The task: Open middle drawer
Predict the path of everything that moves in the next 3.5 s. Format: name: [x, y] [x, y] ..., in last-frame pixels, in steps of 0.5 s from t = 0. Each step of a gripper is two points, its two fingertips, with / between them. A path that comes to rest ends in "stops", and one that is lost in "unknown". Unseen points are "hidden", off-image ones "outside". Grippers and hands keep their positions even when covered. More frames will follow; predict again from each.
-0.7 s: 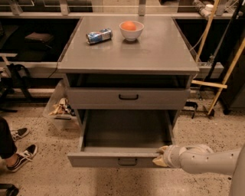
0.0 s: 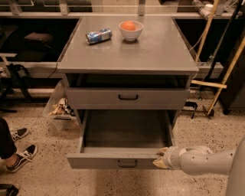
robot gripper: [153, 162]/[157, 153] [153, 163]/[157, 154] [153, 163]/[157, 154] [153, 165]/[160, 152] [152, 170]/[166, 145] [152, 174]/[171, 140] [164, 178]/[190, 145] [176, 181]/[208, 150]

